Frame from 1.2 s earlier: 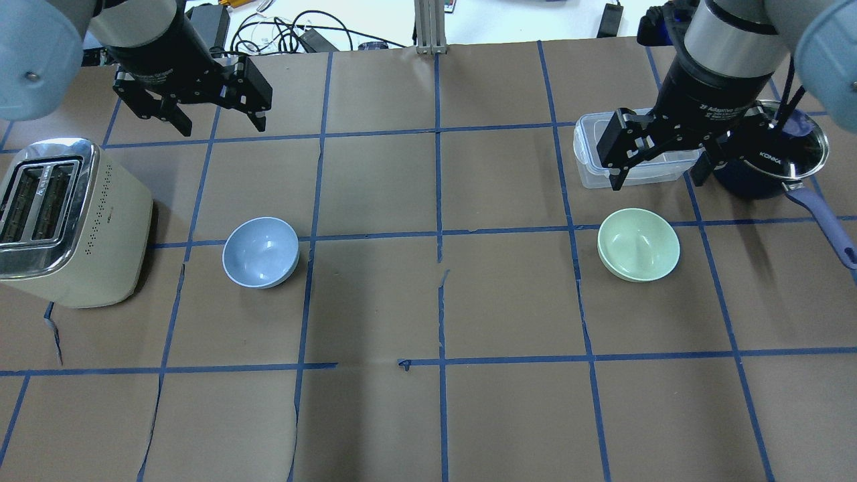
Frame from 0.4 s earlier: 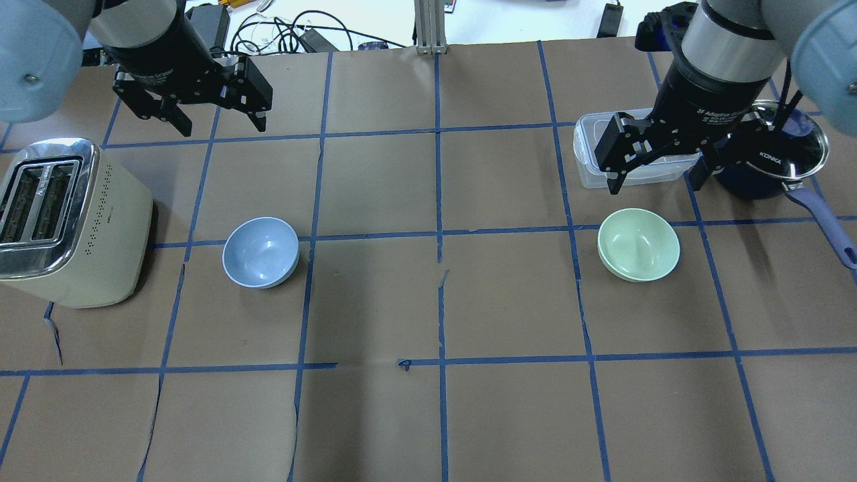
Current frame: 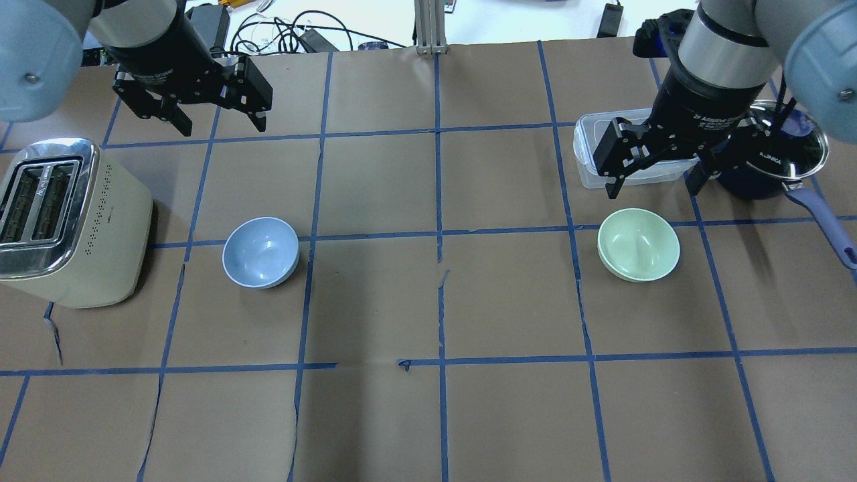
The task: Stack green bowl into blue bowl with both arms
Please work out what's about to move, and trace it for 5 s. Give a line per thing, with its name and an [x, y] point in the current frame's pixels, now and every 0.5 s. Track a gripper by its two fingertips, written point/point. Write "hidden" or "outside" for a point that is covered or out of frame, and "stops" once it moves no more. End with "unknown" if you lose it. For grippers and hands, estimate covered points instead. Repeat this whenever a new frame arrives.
blue bowl: [261, 253] [261, 253] [261, 253] [261, 253] [261, 253] [261, 253] [261, 253] [289, 235] [333, 206] [389, 213] [447, 224]
green bowl: [639, 245] [639, 245] [639, 245] [639, 245] [639, 245] [639, 245] [639, 245] [639, 245] [639, 245] [644, 229] [650, 212]
robot's left gripper: [190, 132]/[258, 129] [188, 132]/[257, 128] [188, 132]/[257, 128] [188, 132]/[257, 129] [174, 155]/[238, 155] [177, 214]/[229, 215] [206, 244]/[253, 246] [238, 249]/[253, 249] [290, 218]/[292, 217] [403, 226]/[405, 226] [422, 238]/[424, 237]
robot's right gripper: [613, 192]/[686, 189] [612, 196]/[685, 193] [613, 196]/[686, 193] [613, 196]/[685, 193] [612, 192]/[683, 188] [600, 176]/[665, 173] [585, 189]/[640, 185] [575, 214]/[625, 210] [577, 230]/[624, 227] [596, 232]/[617, 231] [608, 217]/[612, 217]

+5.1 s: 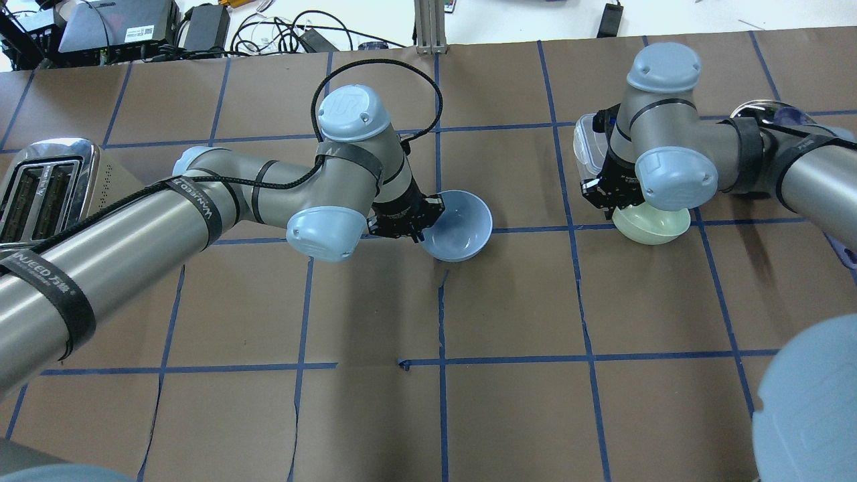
green bowl: [651, 210] [654, 187] [630, 173] [571, 173] [512, 174] [475, 182] [450, 202] [446, 219] [443, 226] stops
robot's left gripper: [421, 237]/[423, 237] [412, 236]/[414, 235] [388, 223]/[415, 215] [287, 176]/[334, 168] [199, 135]/[262, 126] [171, 127]/[237, 120] [182, 138]/[252, 132] [189, 145]/[258, 139] stops
robot's right gripper: [609, 214]/[613, 214] [610, 190]/[613, 189] [586, 174]/[589, 173] [549, 167]/[552, 167] [476, 170]/[480, 170] [425, 187]/[428, 187] [418, 196]/[421, 196] [412, 207]/[415, 207] [404, 204]/[432, 205] [453, 158]/[507, 162] [539, 148]/[604, 148]

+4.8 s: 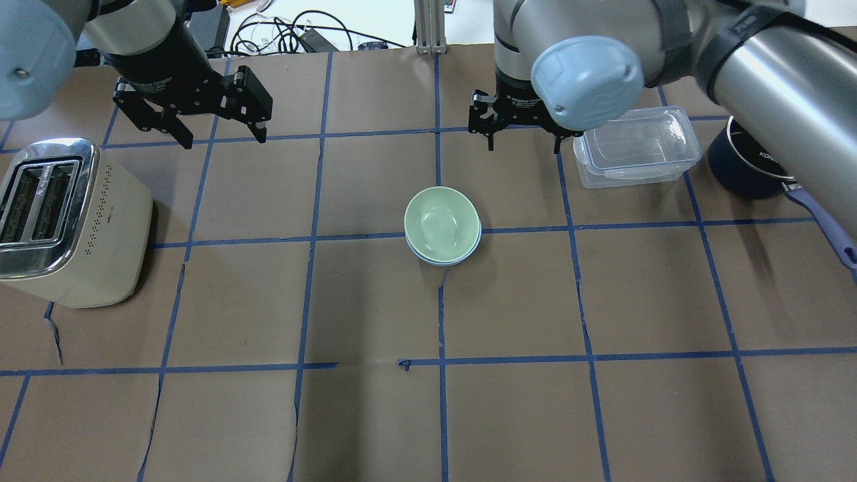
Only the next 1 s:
robot's right gripper: [497, 146]/[557, 149] [580, 166]/[650, 164] [595, 185]/[667, 185]

